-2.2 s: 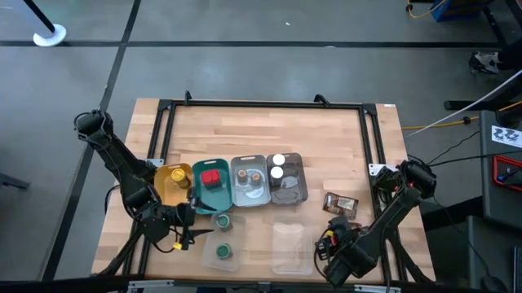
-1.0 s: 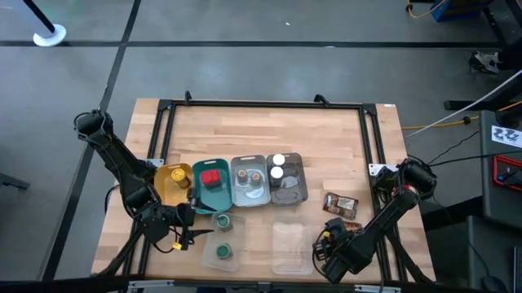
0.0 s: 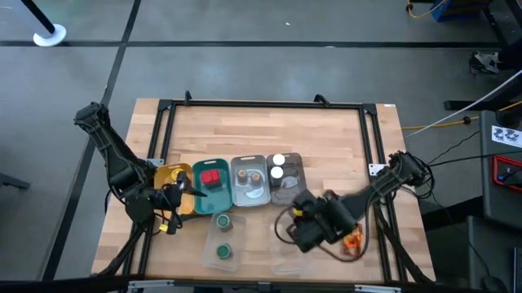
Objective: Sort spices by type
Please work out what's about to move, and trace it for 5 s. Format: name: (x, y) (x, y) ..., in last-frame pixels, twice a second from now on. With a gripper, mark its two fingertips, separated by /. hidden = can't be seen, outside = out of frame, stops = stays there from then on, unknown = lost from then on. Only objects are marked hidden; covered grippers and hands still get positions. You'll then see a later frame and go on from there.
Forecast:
red-lidded spice tin: (299, 217) (255, 192) (219, 187) stops
robot's left gripper: (207, 197)/(205, 215) (208, 195)/(206, 213) (207, 186)/(207, 204) (199, 174)/(198, 192) (199, 171)/(199, 189) (199, 171)/(199, 189) (199, 172)/(199, 189) (200, 172)/(199, 189) (208, 171)/(210, 188) stops
robot's right gripper: (299, 219)/(309, 211) (258, 201)/(265, 190) (224, 194)/(226, 182) (222, 195)/(222, 183) (222, 195)/(221, 184) (222, 194)/(221, 183) (221, 197)/(219, 181) (223, 193)/(221, 176) (255, 187)/(254, 169) (289, 205)/(285, 186) (319, 204)/(320, 185)

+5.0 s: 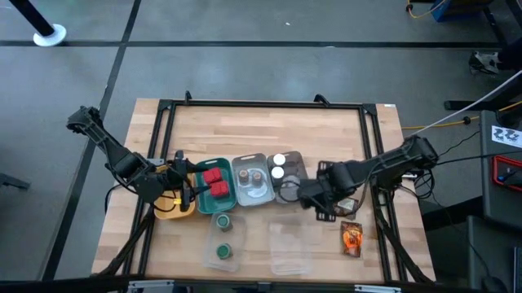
dark brown spice packet: (340, 205) (340, 205) (340, 205) (340, 205) (340, 205) (340, 206) (340, 207) (340, 207) (338, 208) (331, 207) (326, 204)
robot's right gripper: (319, 204)/(320, 185) (337, 200)/(345, 184) (344, 196)/(358, 189) (344, 197)/(360, 195) (345, 204)/(356, 193) (348, 209)/(358, 197) (349, 211)/(356, 203) (347, 210)/(353, 203) (346, 207)/(348, 205) (342, 203)/(342, 203) (339, 202)/(339, 202)

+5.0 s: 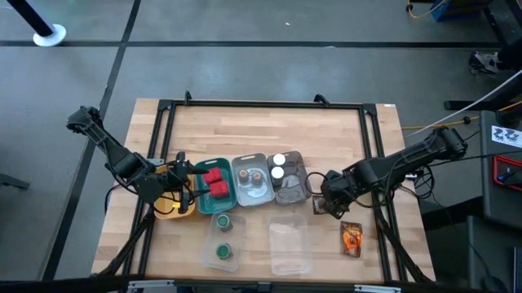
dark brown spice packet: (326, 204) hidden hidden hidden hidden hidden hidden hidden hidden hidden (302, 225)
robot's right gripper: (339, 202)/(339, 202) (324, 203)/(324, 203) (316, 211)/(316, 211) (306, 213)/(306, 213) (299, 208)/(299, 208) (297, 208)/(297, 208) (296, 212)/(296, 211) (296, 216)/(297, 208) (298, 215)/(299, 204) (295, 213)/(297, 202) (314, 198)/(317, 186)

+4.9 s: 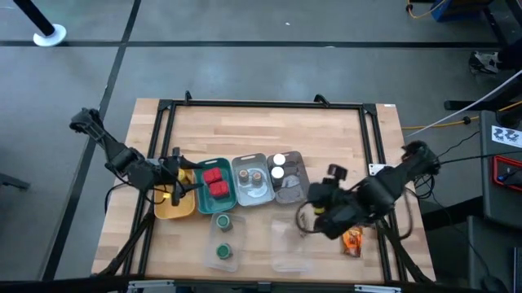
robot's left gripper: (204, 167)/(205, 183) (204, 166)/(201, 182) (201, 157)/(200, 172) stops
robot's right gripper: (309, 202)/(312, 191) (332, 189)/(338, 181) (338, 215)/(345, 208) (335, 223)/(343, 219) (337, 225)/(346, 221) (342, 236)/(351, 232) (342, 234)/(351, 230) (346, 231)/(352, 229) (348, 229)/(349, 228) (348, 217)/(348, 217) (326, 212)/(326, 212)

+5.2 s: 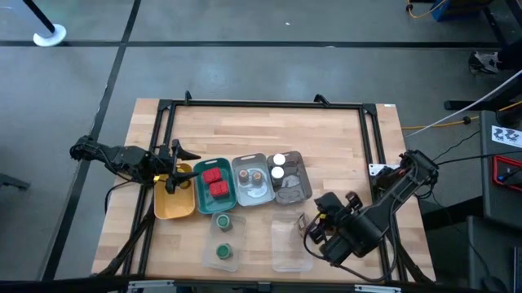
orange spice packet: hidden (305, 202) (281, 209) (276, 214) (272, 217) (275, 214) (277, 212) (276, 210) (275, 212) stops
robot's right gripper: (321, 210)/(322, 210) (303, 204)/(303, 204) (280, 215)/(280, 215) (270, 220)/(270, 220) (268, 222)/(268, 222) (272, 219)/(272, 219) (271, 215)/(271, 215) (271, 215)/(271, 215) (266, 225)/(270, 218) (269, 217)/(272, 209) (282, 205)/(283, 195)

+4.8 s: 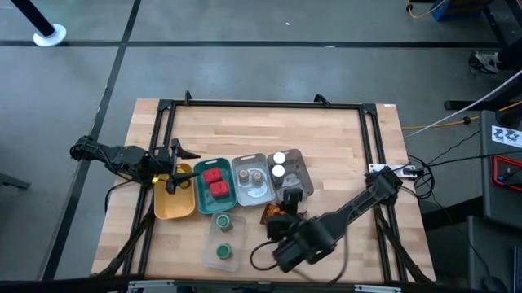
robot's right gripper: (275, 212)/(276, 203) (302, 186)/(304, 175) (333, 160)/(337, 151) (328, 183)/(327, 173) (321, 171)/(321, 163) stops

